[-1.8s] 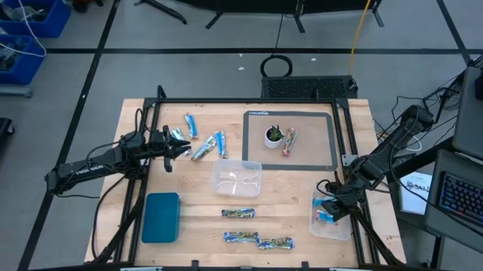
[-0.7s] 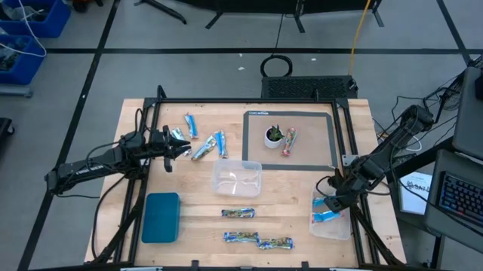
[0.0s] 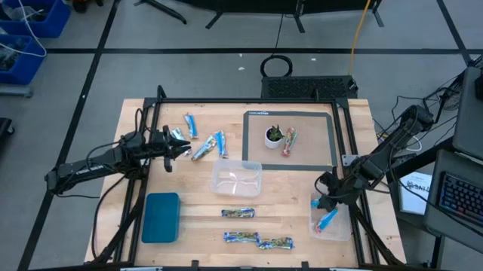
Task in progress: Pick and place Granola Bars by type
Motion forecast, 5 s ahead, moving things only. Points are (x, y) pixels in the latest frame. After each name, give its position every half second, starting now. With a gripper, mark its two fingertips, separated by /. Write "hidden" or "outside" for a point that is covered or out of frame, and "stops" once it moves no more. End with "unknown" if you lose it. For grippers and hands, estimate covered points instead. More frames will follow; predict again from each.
red granola bar: (289, 142) (289, 142) (289, 142) (289, 142) (289, 142) (289, 142) (288, 142) (288, 142) (289, 140) (294, 141) (295, 151)
robot's right gripper: (318, 207)/(321, 204) (304, 189)/(306, 184) (294, 146)/(298, 140) (302, 127)/(305, 124) (294, 132)/(299, 129) (290, 132)/(296, 129) (289, 136)/(294, 133) (289, 134)/(290, 134) (289, 132)/(289, 131) (299, 128)/(299, 128) (298, 142)/(298, 142)

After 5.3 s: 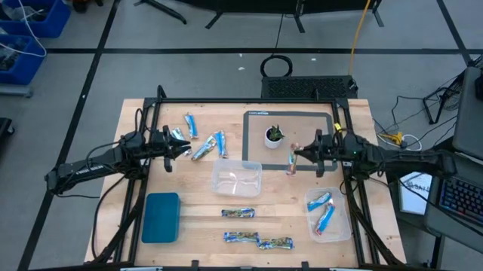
red granola bar: (293, 159) (297, 168) (304, 171) (310, 182) (316, 199) (322, 215) (328, 220) (331, 221) (333, 221) (336, 219) (337, 218)
robot's right gripper: (296, 150)/(296, 150) (299, 159)/(299, 159) (309, 159)/(309, 159) (305, 173)/(305, 173) (318, 206)/(318, 206) (320, 207)/(320, 207) (327, 208)/(327, 208) (330, 209)/(330, 209) (331, 208)/(331, 208) (337, 207)/(337, 207) (337, 206)/(337, 206)

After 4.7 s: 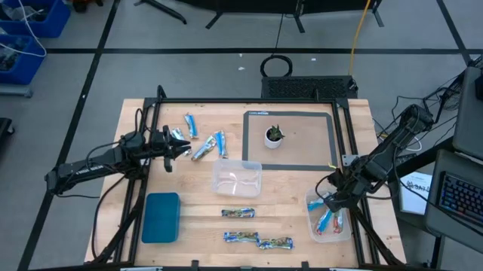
robot's right gripper: (337, 206)/(337, 206) (337, 206)/(337, 206) (335, 206)/(336, 205) (327, 203)/(329, 201) (311, 165)/(313, 161) (324, 123)/(327, 120) (311, 127)/(314, 124) (308, 135)/(309, 132) (303, 145)/(304, 141) stops

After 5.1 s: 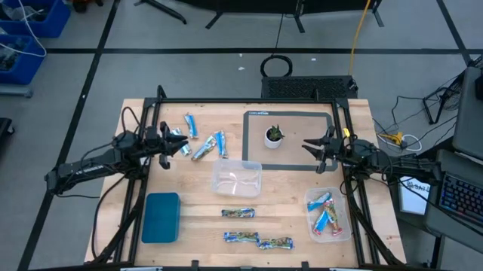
pale blue and silver granola bar: (181, 142) (181, 142) (181, 142) (181, 142) (181, 142) (181, 142) (181, 143) (181, 143) (184, 139) (195, 151) (192, 165)
robot's left gripper: (188, 137)/(188, 141) (185, 129)/(187, 133) (173, 117)/(176, 119) (174, 132)/(179, 133) (169, 136)/(179, 136) (175, 138)/(185, 138) (177, 139)/(185, 140) (181, 138)/(182, 138) (188, 136)/(188, 136) (200, 145)/(200, 145) (196, 160)/(196, 160)

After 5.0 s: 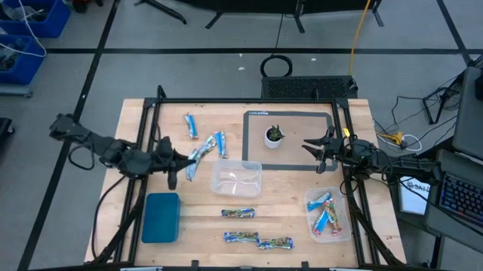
pale blue and silver granola bar: (192, 165) (186, 199) (180, 207) (173, 214) (166, 221) (168, 219) (169, 217) stops
robot's left gripper: (196, 160)/(196, 160) (192, 195)/(192, 196) (180, 204)/(180, 204) (174, 209)/(174, 209) (167, 212)/(168, 213) (167, 207)/(167, 208) (169, 205)/(169, 205) (169, 208)/(170, 208) (170, 207)/(173, 208) (173, 201)/(176, 203) (179, 150)/(182, 152)

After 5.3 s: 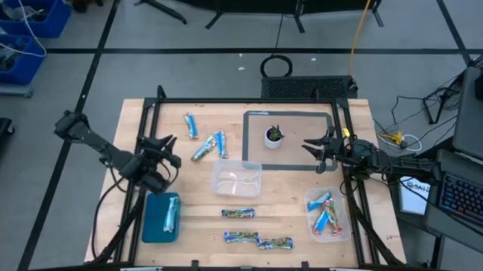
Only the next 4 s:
robot's left gripper: (173, 135)/(176, 137) (185, 141)/(187, 144) (191, 129)/(193, 131) (186, 118)/(191, 119) (182, 119)/(192, 121) (180, 118)/(188, 119) (186, 118)/(194, 118) stops

